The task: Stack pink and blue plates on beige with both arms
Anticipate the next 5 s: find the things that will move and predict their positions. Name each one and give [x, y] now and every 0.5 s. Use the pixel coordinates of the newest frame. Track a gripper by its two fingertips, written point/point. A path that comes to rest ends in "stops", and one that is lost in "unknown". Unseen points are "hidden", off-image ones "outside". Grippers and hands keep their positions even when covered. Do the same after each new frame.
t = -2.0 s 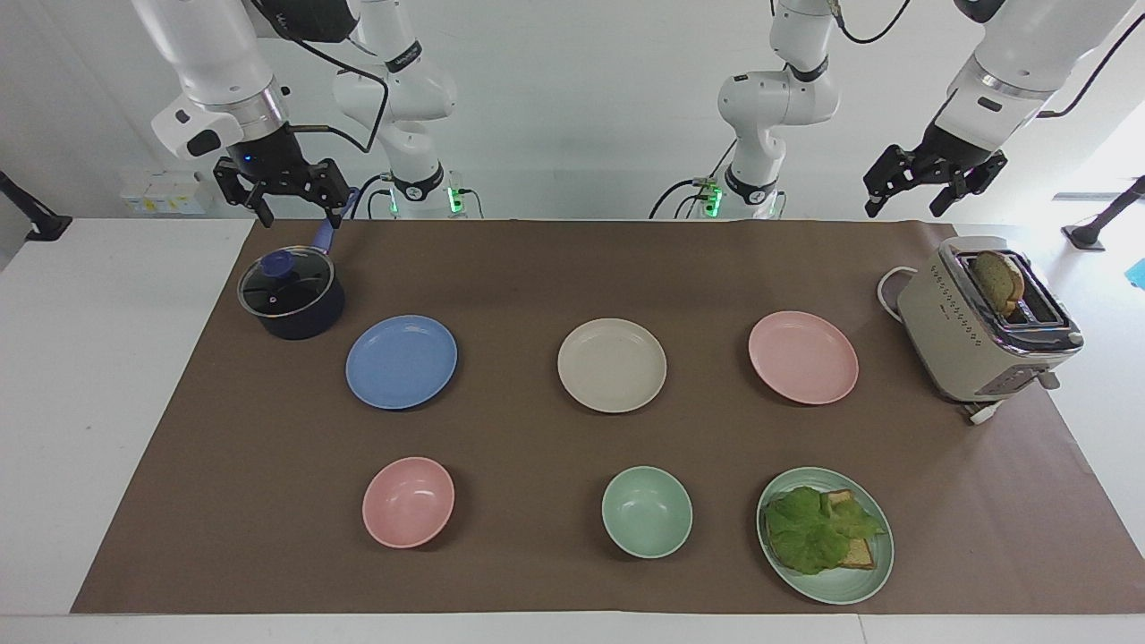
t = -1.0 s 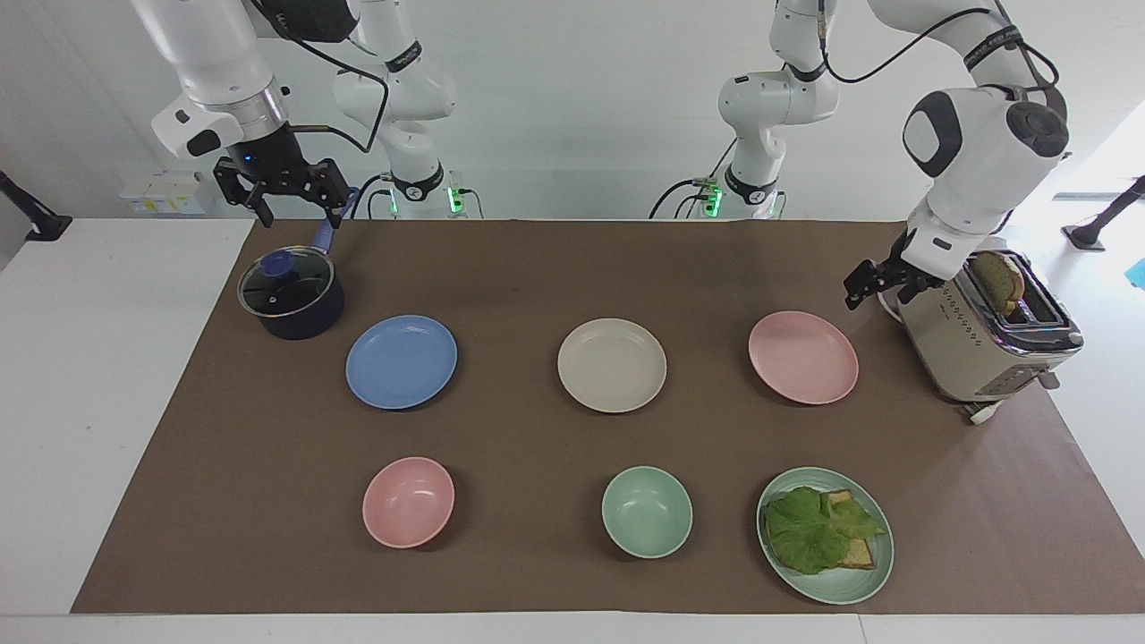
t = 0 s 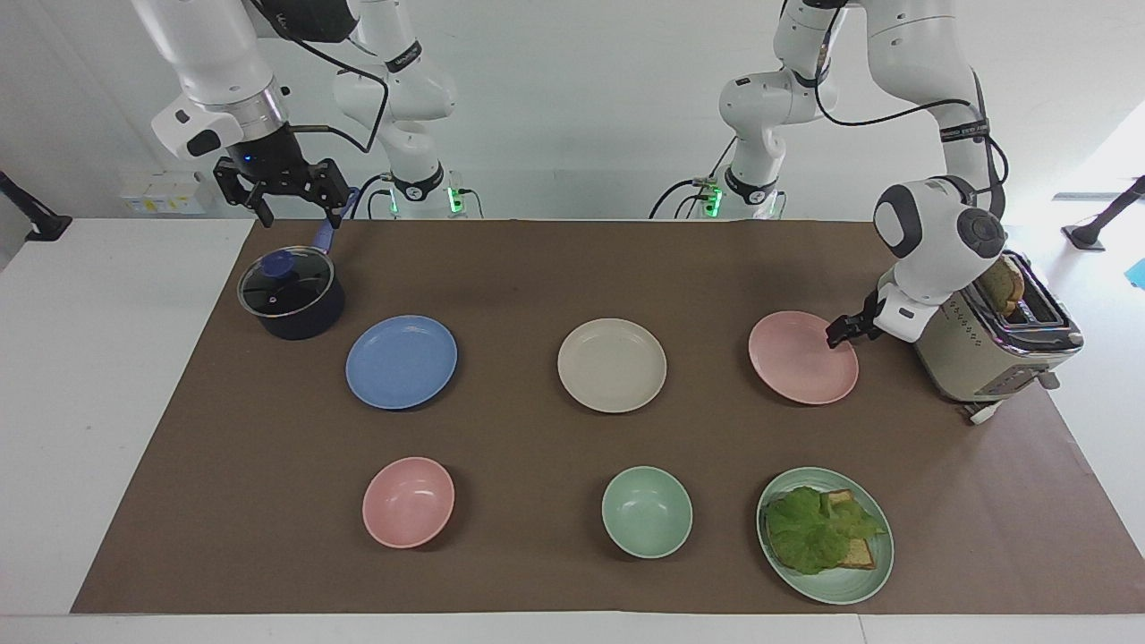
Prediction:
pink plate: [803, 358] [803, 355] [800, 344] [747, 343] [646, 342] [621, 355] [614, 362] stops
robot's left gripper: [832, 345]/[869, 337] [841, 340]/[847, 339] [848, 328]/[850, 327] [792, 328]/[794, 328] [690, 324]/[692, 324] [662, 338]/[663, 337] [655, 342]/[671, 339] [695, 334]/[736, 325] [842, 286]/[895, 282] [868, 241]/[928, 240] [876, 239]/[936, 238]
robot's right gripper: [271, 222]/[334, 224] [271, 222]/[334, 224] [271, 222]/[334, 224] [271, 223]/[333, 224] [269, 221]/[332, 223] [266, 218]/[330, 220] [264, 229]/[329, 231] [281, 281]/[343, 282] [296, 320]/[355, 320] [320, 374]/[372, 367] [329, 381]/[378, 376]

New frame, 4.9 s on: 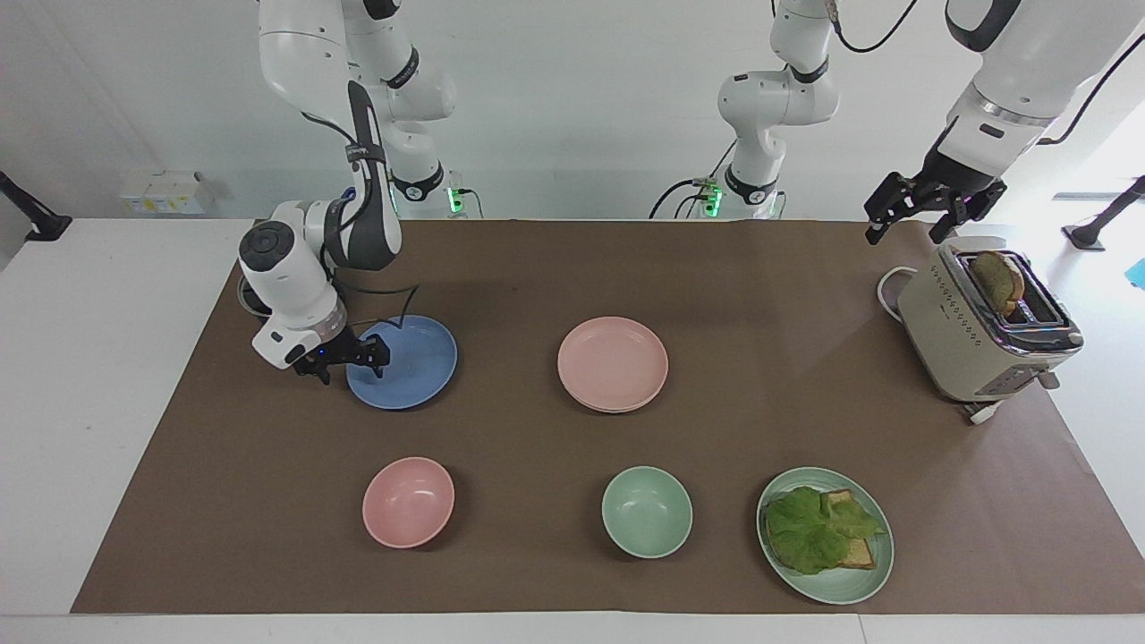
blue plate: [401, 361] [404, 361] [408, 370] [409, 340] [450, 318] [526, 317] [583, 323] [604, 339] [612, 351] stops
robot's right gripper: [328, 380]/[377, 375] [346, 383]/[365, 381] [349, 376]/[351, 376] [338, 338]/[341, 337] [388, 315]/[391, 314] [486, 304]/[489, 304] [531, 315]/[534, 315] [546, 336]/[549, 336] [553, 346]/[564, 345] [519, 345]/[568, 340] [416, 321]/[473, 324]

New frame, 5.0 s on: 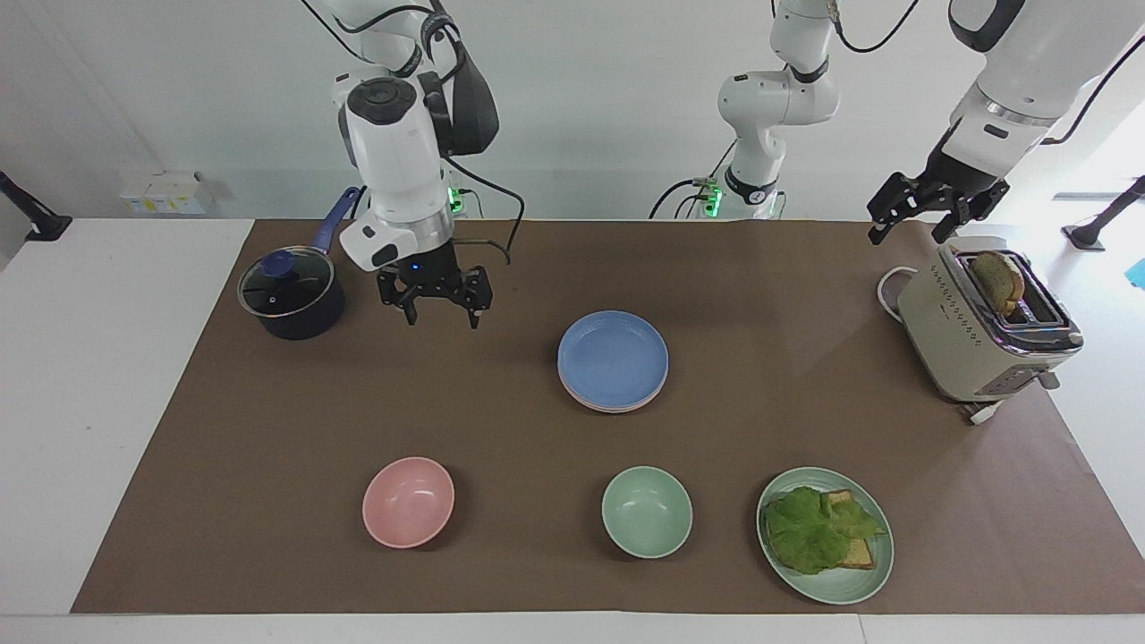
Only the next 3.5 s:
robot's right gripper: [416, 321]/[473, 324] [344, 267]/[405, 272] [309, 225]/[373, 230] [288, 219]/[352, 224] [286, 216]/[351, 221] [278, 212]/[344, 214] [279, 209]/[345, 212] [252, 207]/[318, 207]

